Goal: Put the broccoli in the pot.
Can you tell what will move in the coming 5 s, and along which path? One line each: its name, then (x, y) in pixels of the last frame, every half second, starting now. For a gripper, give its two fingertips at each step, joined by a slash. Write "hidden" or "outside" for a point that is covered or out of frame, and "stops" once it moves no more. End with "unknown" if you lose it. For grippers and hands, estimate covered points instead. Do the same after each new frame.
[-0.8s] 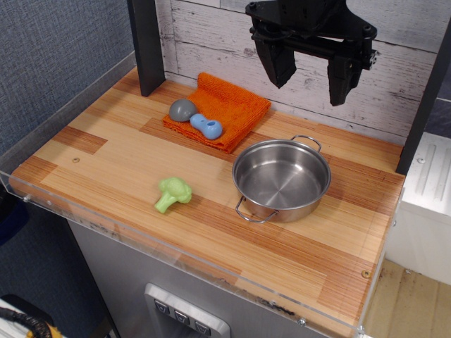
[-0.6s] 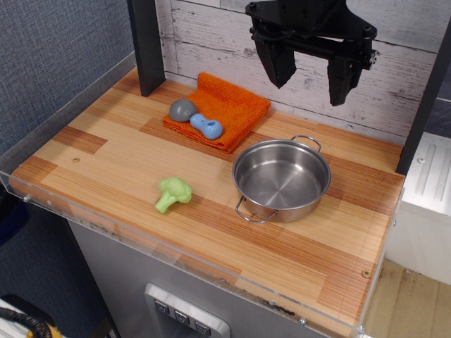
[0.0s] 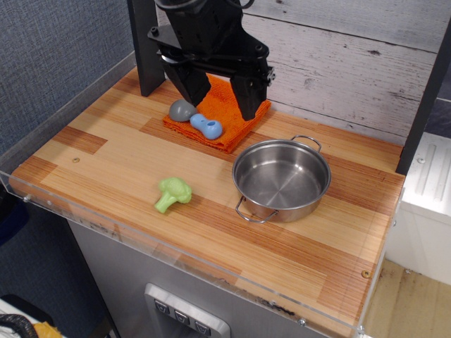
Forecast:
green toy broccoli: (173, 194) (173, 194) (173, 194) (173, 194) (173, 194) (176, 196) (173, 194) (160, 176) (187, 149) (224, 143) (251, 156)
black robot gripper: (195, 106)/(248, 120) (158, 119)/(206, 140) (141, 146)/(184, 172) (138, 163)/(178, 188) (149, 181)/(190, 204) (157, 188)/(197, 209) (155, 190)/(191, 208) (142, 175)/(178, 189) (170, 148)/(207, 162) (207, 141)/(245, 157) (235, 154)/(271, 171)

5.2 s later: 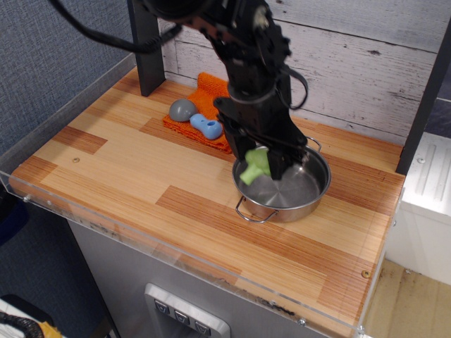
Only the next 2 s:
green toy broccoli: (257, 165) (263, 178) (266, 182) stops
black robot gripper: (241, 162)/(276, 180) (245, 174)/(282, 193) (242, 175)/(283, 198) (241, 153)/(286, 173) (220, 106)/(269, 123)

